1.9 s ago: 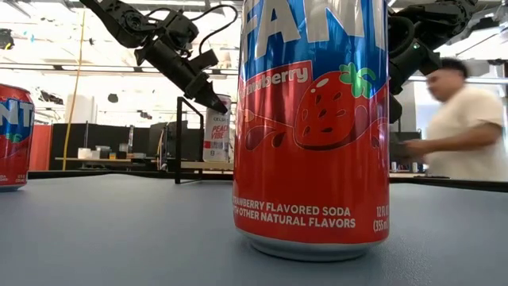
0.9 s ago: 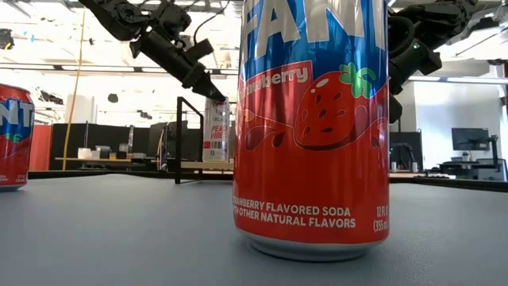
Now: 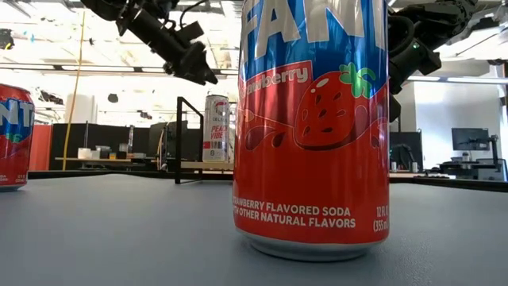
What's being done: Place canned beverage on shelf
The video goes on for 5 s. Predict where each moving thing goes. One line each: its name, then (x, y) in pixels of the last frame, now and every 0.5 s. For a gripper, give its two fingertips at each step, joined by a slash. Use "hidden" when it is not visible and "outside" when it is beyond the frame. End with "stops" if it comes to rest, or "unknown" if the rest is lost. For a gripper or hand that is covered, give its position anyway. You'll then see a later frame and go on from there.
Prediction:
robot's left gripper: (206, 83)/(216, 83) (203, 90)/(218, 85) (210, 107)/(225, 104) (214, 110)/(228, 108) (218, 109)/(227, 108) (219, 108)/(225, 106) (218, 106)/(222, 103) (218, 106)/(222, 103) (217, 108)/(221, 106) (217, 107)/(222, 104) (217, 112)/(222, 109)

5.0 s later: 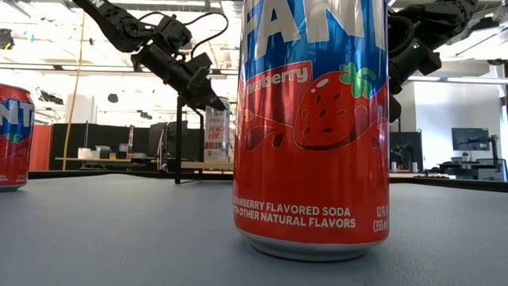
robot's left gripper: (217, 112)/(222, 109) (216, 113)/(222, 110) (218, 108)/(225, 105) (222, 97)/(228, 93) (208, 70)/(212, 63) (173, 53)/(169, 45) (145, 75)/(140, 69) (145, 71)/(141, 67) (144, 74)/(141, 71) stops
robot's right gripper: (309, 145)/(306, 144) (309, 145)/(306, 145) (309, 145)/(306, 145) (309, 145)/(306, 145) (310, 136)/(307, 136) (314, 23)/(304, 30) outside outside outside outside outside

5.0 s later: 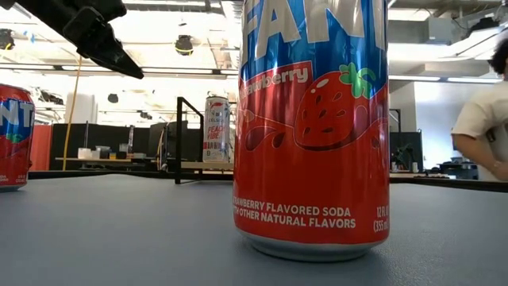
red and blue strawberry Fanta can: (312, 116) (312, 116) (303, 114) (311, 116) (310, 115) (301, 115) (296, 116) (274, 102) (260, 96) (263, 103) (268, 118)
robot's right gripper: outside outside outside/(257, 5) outside outside/(267, 38) (345, 20)/(261, 70) (346, 29)/(270, 67) (321, 44)/(264, 63) (266, 54)/(247, 63) (271, 87)/(263, 91) (273, 101)/(267, 104)

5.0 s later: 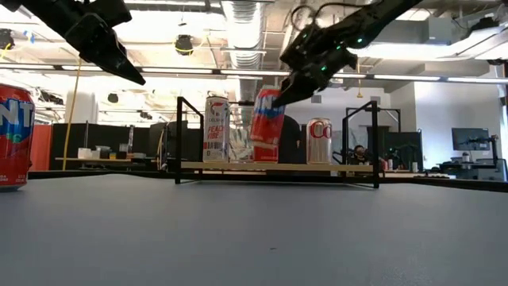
red and blue strawberry Fanta can: (268, 118) (262, 135) (261, 135) (260, 135) (260, 135) (260, 135) (260, 135) (260, 135) (263, 136) stops
robot's right gripper: (273, 101)/(267, 104) (265, 121)/(260, 124) (263, 125)/(260, 127) (267, 123)/(263, 125) (256, 89)/(255, 95) (240, 78)/(238, 80) (239, 96)/(239, 96) (242, 112)/(242, 112) (249, 116)/(249, 116) (255, 119)/(255, 119) (252, 88)/(252, 88)

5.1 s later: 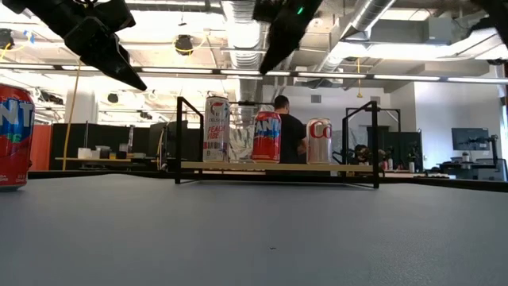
robot's left gripper: (147, 87)/(141, 84) (142, 71)/(131, 55) (100, 20)/outside outside outside outside outside outside outside stops
robot's right gripper: (259, 74)/(259, 74) (322, 11)/(322, 11) (369, 20)/(369, 20) (374, 42)/(374, 42) (373, 41)/(373, 41) (372, 40)/(372, 40) (371, 40)/(371, 40) (371, 39)/(371, 39) (378, 34)/(378, 34) stops

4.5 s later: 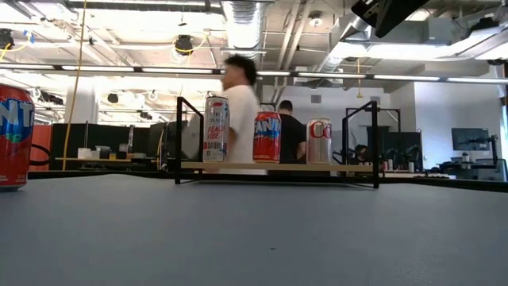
silver Diet Coke can: hidden hidden hidden hidden hidden hidden hidden (140, 90) (235, 109) (242, 136) (251, 142)
robot's left gripper: outside outside outside outside outside outside outside (156, 73)/(162, 54) (233, 97)/(247, 85) (242, 123)/(252, 120) (246, 127)/(256, 119)
robot's right gripper: (379, 34)/(379, 34) (380, 35)/(380, 35) (382, 33)/(382, 33) (382, 33)/(382, 33) (382, 34)/(382, 34) (382, 33)/(382, 33) (382, 34)/(382, 34) (373, 41)/(373, 41) (376, 46)/(376, 46) (383, 34)/(383, 34) (385, 37)/(385, 37)

